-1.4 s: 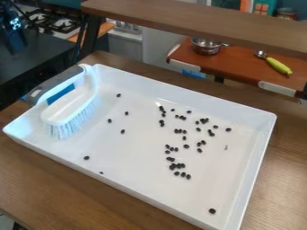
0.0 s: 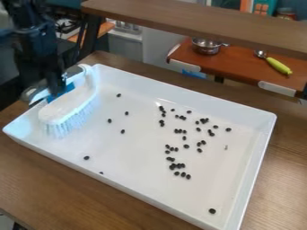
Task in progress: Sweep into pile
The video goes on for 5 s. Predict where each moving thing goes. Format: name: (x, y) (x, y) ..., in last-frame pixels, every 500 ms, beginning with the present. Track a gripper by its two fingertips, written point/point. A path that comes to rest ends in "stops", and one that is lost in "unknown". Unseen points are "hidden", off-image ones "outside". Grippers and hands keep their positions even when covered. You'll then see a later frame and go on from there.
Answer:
white scrub brush with gray handle: (65, 101) (68, 104) (71, 106) (83, 111) (127, 124) (176, 143) (214, 160) (194, 92) (119, 54) (80, 54) (72, 67)
black beans: (177, 141) (177, 141) (177, 141) (177, 141) (179, 142) (194, 149) (214, 158) stops
black robot gripper: (38, 88)/(58, 95) (45, 95)/(62, 101) (52, 101)/(66, 107) (66, 109)/(79, 115) (109, 126)/(126, 130) (159, 149)/(179, 154) (200, 162)/(223, 167) (174, 87)/(195, 92) (99, 45)/(115, 50) (61, 50)/(77, 55) (56, 62)/(71, 67)

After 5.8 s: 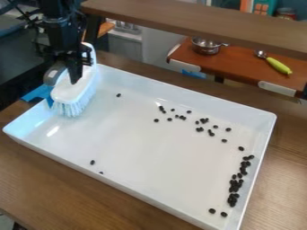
white scrub brush with gray handle: (73, 82) (82, 84) (98, 89) (127, 97) (153, 104) (181, 115) (199, 118) (217, 122) (197, 107) (120, 74) (84, 82)
black beans: (214, 157) (214, 157) (215, 157) (216, 157) (217, 158) (224, 161) (229, 165) (234, 169) (236, 171) stops
black robot gripper: (58, 80)/(74, 84) (67, 84)/(84, 88) (85, 90)/(102, 93) (112, 98)/(131, 101) (140, 105)/(159, 109) (167, 113)/(187, 118) (183, 115)/(204, 119) (199, 116)/(220, 121) (179, 100)/(198, 106) (103, 68)/(117, 74) (66, 77)/(79, 83)

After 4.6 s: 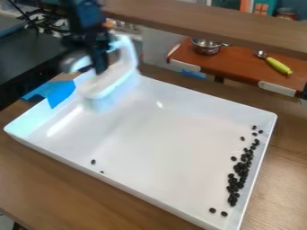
white scrub brush with gray handle: (103, 74) (79, 84) (72, 97) (89, 115) (106, 132) (132, 145) (168, 157) (203, 172) (195, 168) (147, 141) (99, 115)
black beans: (236, 171) (236, 171) (237, 171) (237, 172) (237, 172) (238, 172) (239, 173) (241, 174) (241, 176) (236, 176) (230, 176)
black robot gripper: (86, 69)/(100, 74) (61, 79)/(74, 86) (52, 93)/(66, 100) (69, 113)/(83, 120) (86, 132)/(101, 139) (115, 147)/(132, 153) (152, 160)/(174, 166) (188, 176)/(214, 182) (180, 168)/(204, 174) (131, 139)/(152, 145) (83, 111)/(99, 117)

